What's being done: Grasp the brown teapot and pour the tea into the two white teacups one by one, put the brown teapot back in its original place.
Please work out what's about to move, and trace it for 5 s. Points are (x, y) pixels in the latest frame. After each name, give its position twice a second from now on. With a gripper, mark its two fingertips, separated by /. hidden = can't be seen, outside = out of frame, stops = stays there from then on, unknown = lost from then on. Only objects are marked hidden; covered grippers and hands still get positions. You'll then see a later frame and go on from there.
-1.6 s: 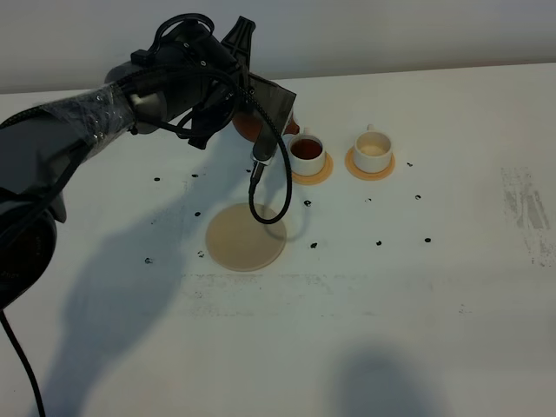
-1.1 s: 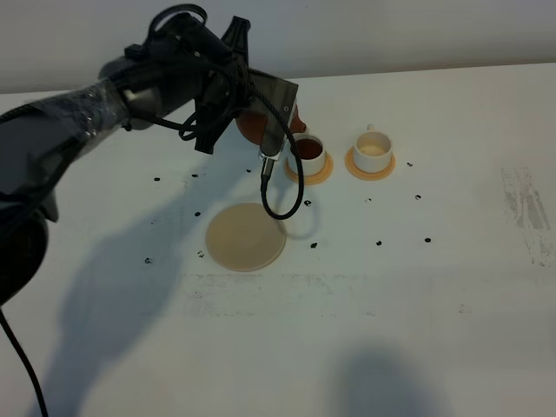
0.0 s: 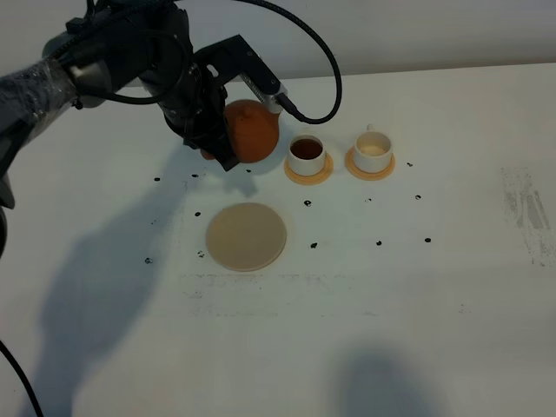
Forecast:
brown teapot: (246, 131) (247, 150) (258, 150) (281, 122) (305, 94) (320, 89) (324, 97) (325, 96) (328, 92) (331, 89) (334, 93)
black robot gripper: (219, 154)/(209, 145) (224, 172)/(214, 164) (235, 171)/(226, 163) (257, 141)/(248, 132) (278, 111)/(269, 102) (290, 100)/(283, 91) (294, 103)/(287, 94) (297, 98)/(290, 90) (300, 92)/(293, 83) (303, 85)/(296, 76) (307, 86)/(300, 77)

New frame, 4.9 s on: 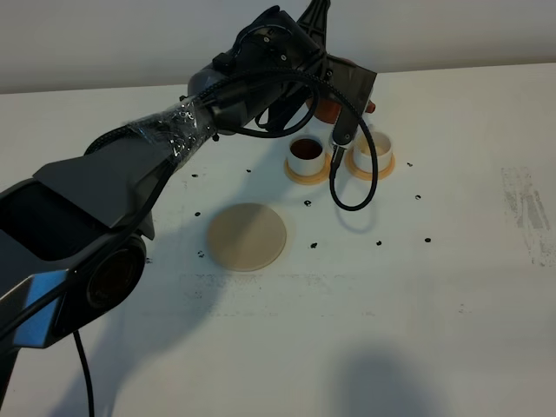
brown teapot: (334, 93) (333, 95) (333, 96) (334, 92) (334, 89) (338, 88) (338, 85) (339, 83) stops
black robot gripper: (307, 86)/(300, 77) (310, 84)/(303, 75) (313, 82)/(306, 73) (315, 78)/(308, 69) (316, 74)/(309, 65) (321, 72)/(314, 63) (322, 70)/(315, 61) (323, 67)/(316, 59) (324, 67)/(317, 58) stops

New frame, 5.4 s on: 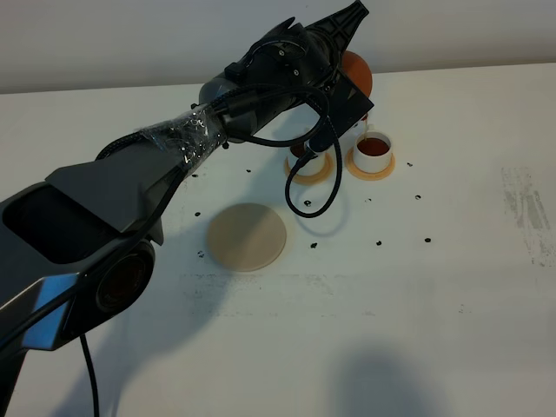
brown teapot: (341, 81) (341, 81) (336, 89) (341, 99) (352, 116) (361, 138) (365, 162) (368, 190) (361, 177) (352, 132) (320, 162)
black robot gripper: (327, 63)/(320, 55) (327, 63)/(320, 55) (321, 72)/(314, 63) (315, 91)/(308, 83) (319, 122)/(311, 113) (327, 153)/(317, 145) (331, 179)/(321, 170) (336, 206)/(327, 197) (331, 194)/(321, 185) (320, 155)/(310, 147) (289, 183)/(279, 174)

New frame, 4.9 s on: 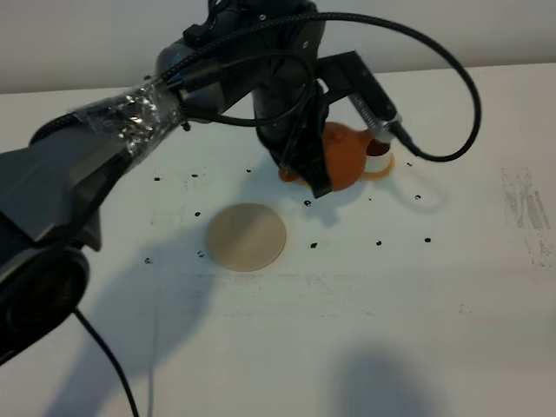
brown teapot: (329, 157) (273, 189) (231, 216) (233, 227) (235, 235) stops
black robot gripper: (298, 177)/(288, 169) (243, 214)/(233, 206) (202, 245)/(192, 236) (205, 254)/(194, 246) (207, 262)/(196, 253) (208, 261)/(197, 252) (210, 258)/(183, 243) (184, 239)/(155, 221) (54, 231)/(25, 218) outside outside

